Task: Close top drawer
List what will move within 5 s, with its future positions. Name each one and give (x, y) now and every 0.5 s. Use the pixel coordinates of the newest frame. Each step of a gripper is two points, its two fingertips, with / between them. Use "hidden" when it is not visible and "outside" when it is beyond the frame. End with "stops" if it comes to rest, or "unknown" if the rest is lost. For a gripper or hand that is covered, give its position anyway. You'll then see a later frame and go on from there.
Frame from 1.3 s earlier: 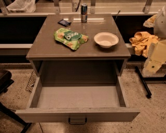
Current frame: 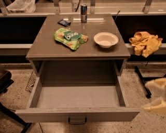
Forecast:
gray drawer with black handle: (78, 92) (78, 92) (78, 92) (78, 92) (78, 92) (78, 92) (78, 87) (78, 81) (79, 71) (79, 69) (79, 67)
robot gripper with yellow fingers: (145, 85)/(143, 107) (139, 101)/(137, 117) (133, 118)/(132, 126) (127, 127)/(126, 130) (121, 121)/(121, 124) (116, 118)/(116, 120) (110, 114)/(111, 117) (107, 108)/(107, 111) (98, 92)/(98, 95) (97, 89)/(97, 91) (96, 85)/(96, 87)

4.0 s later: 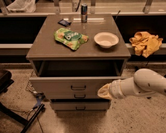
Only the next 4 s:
gray drawer with black handle: (79, 71) (79, 69) (79, 67) (79, 66) (79, 65) stops
robot gripper with yellow fingers: (98, 92)/(98, 95) (97, 89)/(97, 91) (96, 85)/(96, 87) (95, 82)/(95, 84) (95, 80)/(95, 82) (95, 77)/(95, 80) (105, 71)/(106, 73) (121, 63)/(121, 65) (136, 54)/(137, 56)

